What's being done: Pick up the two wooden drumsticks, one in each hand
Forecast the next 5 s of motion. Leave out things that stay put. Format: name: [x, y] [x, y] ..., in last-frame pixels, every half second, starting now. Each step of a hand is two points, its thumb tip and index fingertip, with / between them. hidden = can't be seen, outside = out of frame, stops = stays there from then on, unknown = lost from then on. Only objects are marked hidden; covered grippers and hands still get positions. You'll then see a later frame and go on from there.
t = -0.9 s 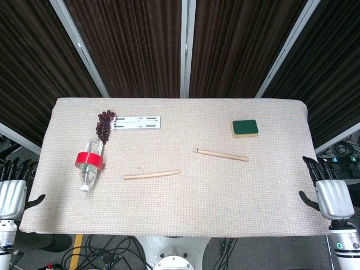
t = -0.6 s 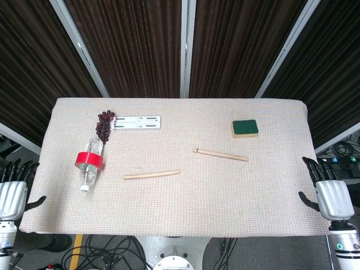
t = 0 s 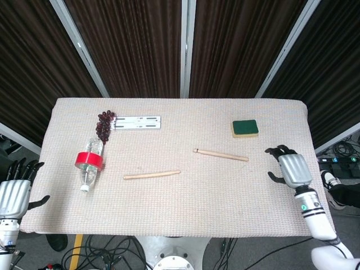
wooden drumstick: [221, 155] [221, 155] [221, 155] [221, 155] [220, 154] [222, 152] [235, 145] [239, 145] stops
left robot hand: [49, 196]/[44, 163] [49, 196]/[43, 163] [49, 196]/[44, 163] [49, 196]/[43, 163] [50, 196]/[45, 163] [65, 190]/[63, 159] [109, 182]/[111, 162] [130, 182]/[133, 169] [134, 181]/[136, 171] stops
right robot hand: [268, 173]/[265, 151] [242, 161]/[240, 150] [234, 161]/[232, 153] [234, 161]/[232, 154] [233, 159]/[231, 153] [234, 158]/[233, 152] [249, 152]/[247, 145] [252, 153]/[251, 146] stops

